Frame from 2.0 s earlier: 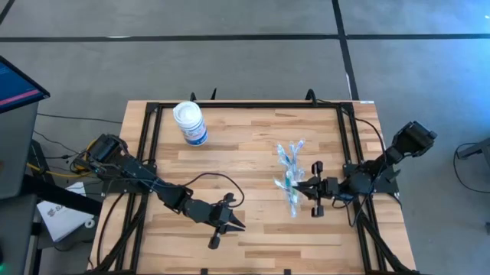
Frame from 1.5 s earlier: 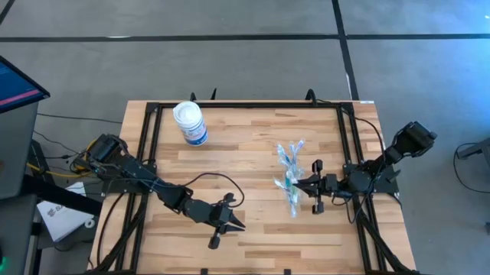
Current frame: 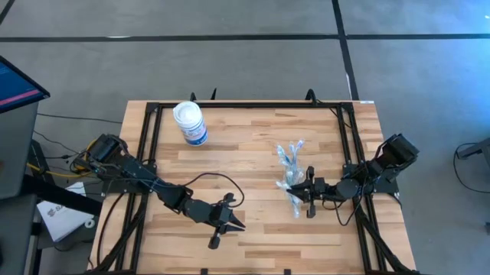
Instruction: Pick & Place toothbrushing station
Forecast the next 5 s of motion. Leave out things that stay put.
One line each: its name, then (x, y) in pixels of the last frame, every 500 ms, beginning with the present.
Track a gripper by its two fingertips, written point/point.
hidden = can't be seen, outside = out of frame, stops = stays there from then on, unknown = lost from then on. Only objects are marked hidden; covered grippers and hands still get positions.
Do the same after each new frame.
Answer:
robot's left gripper: (245, 228)/(244, 231) (245, 228)/(244, 231) (245, 228)/(244, 231) (245, 228)/(244, 231) (245, 228)/(244, 231) (245, 228)/(244, 231) (245, 228)/(244, 231) (247, 224)/(246, 226) (249, 218)/(249, 221) (244, 204)/(244, 206) (220, 181)/(220, 183)
robot's right gripper: (286, 189)/(287, 188) (286, 190)/(287, 187) (286, 192)/(287, 186) (287, 192)/(287, 185) (288, 192)/(288, 183) (291, 188)/(291, 179) (295, 184)/(295, 174) (296, 170)/(296, 163) (300, 163)/(300, 157) (305, 156)/(306, 151) (315, 149)/(317, 144)

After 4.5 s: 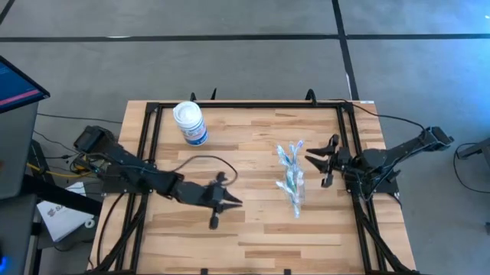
robot's left gripper: (244, 204)/(244, 206) (220, 181)/(220, 183) (212, 168)/(212, 170) (202, 158)/(203, 160) (197, 158)/(197, 160) (192, 154)/(192, 155) (190, 156)/(190, 156) (191, 157)/(191, 157) (193, 159)/(193, 159) (197, 162)/(197, 163) (198, 164)/(198, 164)
robot's right gripper: (305, 156)/(306, 151) (315, 149)/(317, 144) (318, 148)/(319, 143) (317, 147)/(319, 142) (316, 148)/(318, 143) (318, 138)/(320, 134) (312, 143)/(315, 139) (312, 144)/(314, 140) (310, 148)/(311, 143) stops

